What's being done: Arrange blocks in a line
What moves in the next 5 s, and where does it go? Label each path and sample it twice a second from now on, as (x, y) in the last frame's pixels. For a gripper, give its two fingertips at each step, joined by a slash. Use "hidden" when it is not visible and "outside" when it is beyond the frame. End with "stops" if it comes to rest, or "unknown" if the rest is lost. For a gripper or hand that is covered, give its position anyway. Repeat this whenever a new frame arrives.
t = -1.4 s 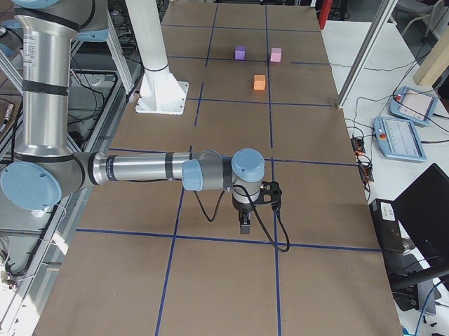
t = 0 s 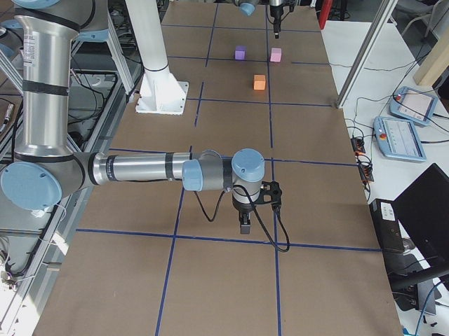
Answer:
orange block: (260, 82) (260, 82) (260, 77) (260, 72) (260, 65) (258, 51) stops
right gripper: (277, 39)/(277, 34) (272, 67)/(272, 62) (268, 70)/(268, 65) (264, 70)/(264, 65) (259, 68)/(260, 64) (256, 55)/(258, 50) (258, 52)/(260, 47) (260, 50)/(262, 45) (262, 48)/(263, 43) outside outside

